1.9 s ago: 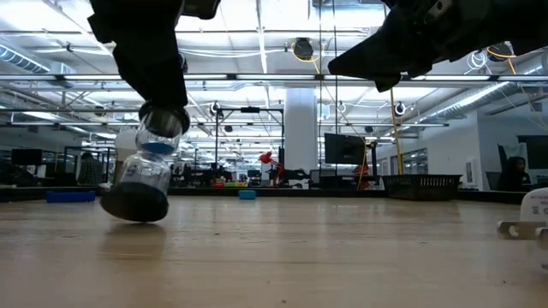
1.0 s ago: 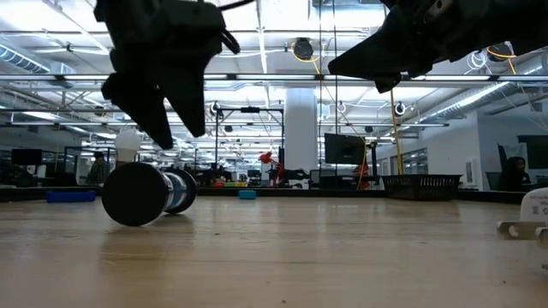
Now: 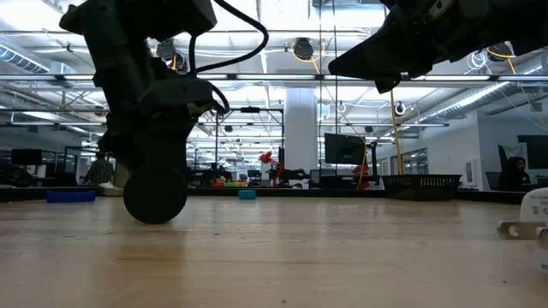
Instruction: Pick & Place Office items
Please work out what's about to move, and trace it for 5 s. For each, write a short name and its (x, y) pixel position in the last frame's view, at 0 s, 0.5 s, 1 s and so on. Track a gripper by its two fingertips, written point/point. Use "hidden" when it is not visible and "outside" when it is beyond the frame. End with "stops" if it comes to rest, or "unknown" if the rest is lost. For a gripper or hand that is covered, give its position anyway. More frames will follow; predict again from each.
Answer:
hourglass with blue sand: (156, 193) (45, 194) (45, 194) (50, 194) (48, 194) (61, 194) (71, 194) (101, 186) (179, 160) (268, 133) (277, 135)
robot's left gripper: (166, 201)/(181, 198) (169, 178)/(171, 175) (66, 153)/(19, 147) (51, 152)/(62, 124) (44, 171)/(84, 145) (70, 206)/(104, 196) (104, 204)/(127, 200) (107, 217)/(122, 216) (221, 137)/(229, 131) (296, 130)/(299, 124) (306, 124)/(308, 118)
robot's right gripper: (328, 65)/(328, 65) (329, 66)/(329, 66) (329, 68)/(329, 68) (329, 69)/(329, 69) (329, 68)/(329, 68) (330, 68)/(330, 68) (330, 67)/(330, 67) (331, 68)/(330, 68) (331, 73)/(331, 73) (314, 75)/(314, 90) (293, 74)/(285, 101)

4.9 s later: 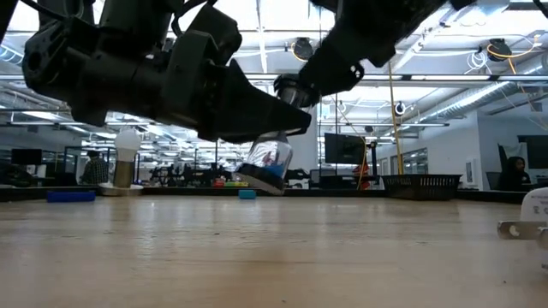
hourglass with blue sand: (277, 135) (277, 134) (277, 122) (263, 117) (220, 153) (216, 163) (222, 164) (227, 165) (227, 165) (227, 164) (215, 133)
robot's left gripper: (306, 125)/(307, 119) (306, 123)/(308, 117) (297, 124)/(299, 113) (210, 99)/(197, 87) (179, 80)/(173, 75) (178, 81)/(175, 77) (193, 56)/(190, 50) (214, 79)/(216, 54) (230, 126)/(240, 108) (239, 149)/(248, 142) (232, 121)/(234, 113)
robot's right gripper: (297, 73)/(292, 98) (279, 89)/(275, 107) (276, 83)/(273, 99) (269, 57)/(267, 75) (204, 116)/(207, 120) (202, 124)/(205, 127) (277, 59)/(273, 65) (331, 66)/(331, 67) (337, 51)/(337, 51) stops

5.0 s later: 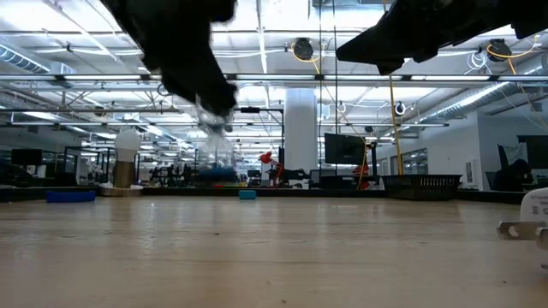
flat dark blue eraser: (71, 197) (71, 197) (71, 197) (71, 197) (71, 197) (71, 197) (71, 197) (71, 197) (76, 197) (87, 197) (97, 198)
robot's left gripper: (232, 121)/(234, 113) (29, 12)/outside outside outside outside outside (57, 59)/(46, 56) (90, 158)/(92, 159) (76, 177)/(89, 184) (71, 199)/(81, 207) (129, 184)/(132, 185)

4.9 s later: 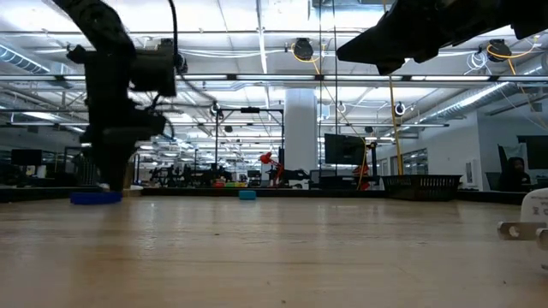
flat dark blue eraser: (96, 198) (99, 198) (101, 198) (109, 195) (157, 173) (273, 99) (303, 63) (313, 48) (321, 44) (340, 36) (453, 77)
robot's left gripper: (104, 190)/(107, 192) (153, 161)/(154, 161) (84, 177)/(107, 183) (87, 201)/(104, 205) (154, 183)/(163, 181) (274, 109)/(276, 91) (313, 62)/(315, 42) (316, 54)/(317, 35) (316, 55)/(317, 34) (312, 80)/(317, 46) (290, 73)/(295, 52)
robot's right gripper: (337, 48)/(337, 48) (372, 37)/(372, 37) (372, 41)/(372, 41) (372, 41)/(372, 41) (394, 30)/(394, 30) (421, 38)/(421, 39) (352, 39)/(354, 73) (312, 15)/(317, 68) (298, 18)/(302, 49) (304, 11)/(306, 32) (405, 52)/(408, 72)

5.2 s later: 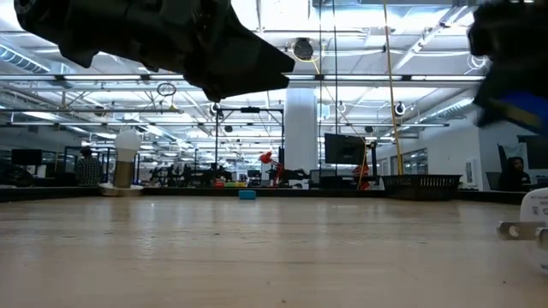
purple and white wall charger: (543, 231) (543, 231) (543, 231) (543, 231) (543, 231) (543, 231) (543, 231) (543, 231) (524, 216) (476, 162) (362, 161)
robot's left gripper: (288, 79)/(292, 63) (287, 81)/(290, 69) (286, 85)/(288, 75) (285, 86)/(288, 76) (284, 84)/(286, 74) (235, 102)/(234, 102) (216, 99)/(215, 98) (216, 102)/(215, 101) (215, 109)/(214, 108) stops
robot's right gripper: (470, 97)/(475, 116) outside outside outside outside outside outside/(546, 127) outside/(530, 193) outside/(512, 235) (456, 137)/(427, 141) (332, 140)/(336, 144)

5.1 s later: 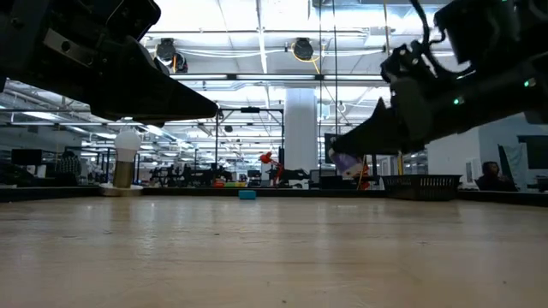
purple and white wall charger: (347, 161) (338, 174) (334, 183) (333, 190) (332, 195) (347, 197) (348, 198) (348, 198) (363, 181) (407, 132) (419, 163)
robot's left gripper: (215, 108)/(213, 107) (215, 109)/(213, 108) (218, 119)/(217, 118) (217, 123)/(216, 122) (217, 123)/(216, 122) (217, 123)/(216, 123) (217, 123)/(216, 123) (216, 127)/(215, 126) (216, 128)/(215, 127) (241, 114)/(242, 113) (261, 102)/(261, 101)
robot's right gripper: (332, 146)/(336, 148) (321, 169)/(324, 168) (320, 169)/(324, 167) (318, 175)/(320, 171) (320, 185)/(323, 180) (322, 189)/(327, 184) (348, 152)/(353, 156) (347, 196)/(341, 191) (337, 188)/(336, 186) (399, 127)/(405, 127) (408, 162)/(417, 162)

